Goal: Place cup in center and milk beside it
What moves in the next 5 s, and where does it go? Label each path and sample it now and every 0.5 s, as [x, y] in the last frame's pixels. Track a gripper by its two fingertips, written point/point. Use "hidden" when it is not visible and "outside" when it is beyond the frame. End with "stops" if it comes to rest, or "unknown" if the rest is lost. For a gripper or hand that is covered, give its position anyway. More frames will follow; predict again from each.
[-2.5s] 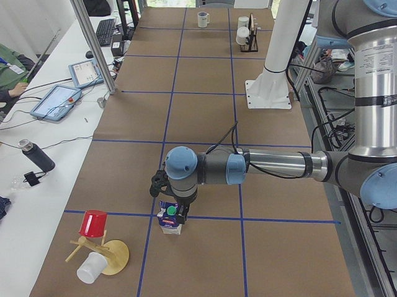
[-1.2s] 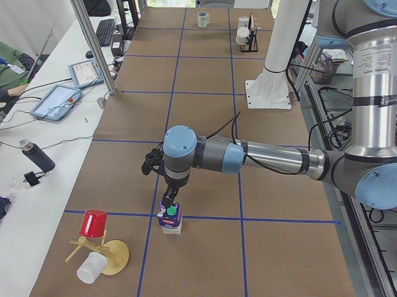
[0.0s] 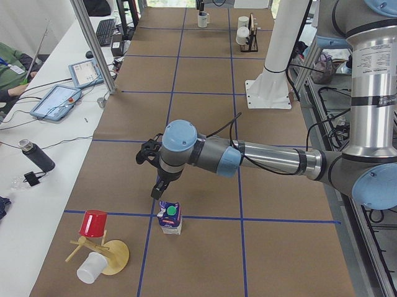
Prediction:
white mug: [203, 20] [203, 20] [199, 19] [194, 18] [186, 27] [182, 50] [192, 71] [199, 84] [199, 85] stops
robot's right gripper: [202, 16]/[199, 11] [205, 20]/[203, 15] [205, 21]/[204, 20] [198, 18]/[198, 18] [184, 24]/[183, 24] [183, 51]/[183, 50] [195, 72]/[195, 72] [199, 86]/[199, 86] [201, 89]/[201, 89] [197, 88]/[197, 81] [175, 62]/[174, 55]

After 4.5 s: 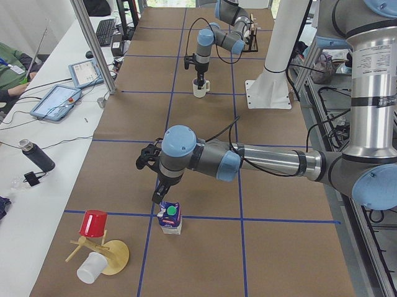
blue and white milk carton: [171, 218] [171, 218] [171, 218] [171, 218] [171, 218] [171, 218] [171, 218] [171, 218] [171, 218] [174, 191] [179, 155]
robot's left gripper: [159, 200]/[172, 180] [159, 201]/[172, 181] [157, 197]/[169, 177] [157, 197]/[169, 178] [159, 207]/[170, 186] [159, 220]/[167, 198] [161, 223]/[168, 201] [164, 224]/[171, 205] [166, 217]/[170, 206] [168, 191]/[171, 179] [176, 145]/[176, 135]
robot's right gripper: [196, 87]/[196, 80] [174, 60]/[173, 53] [169, 29]/[165, 23] [189, 10]/[185, 4] [201, 4]/outside stops

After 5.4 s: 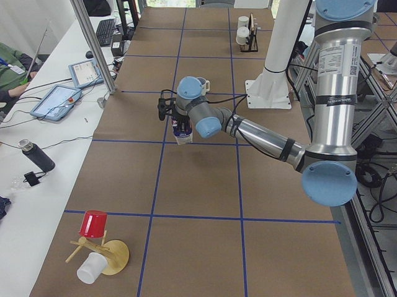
blue and white milk carton: [182, 129] [188, 116] [193, 103] [198, 93] stops
robot's left gripper: [181, 121]/[180, 112] [187, 92]/[186, 85] [193, 87]/[193, 82] [197, 89]/[197, 83] [199, 87]/[199, 81] [200, 86]/[200, 75] [192, 84]/[193, 72] [171, 113]/[176, 100] [153, 171]/[163, 154] [167, 213]/[175, 192] [169, 217]/[176, 195]

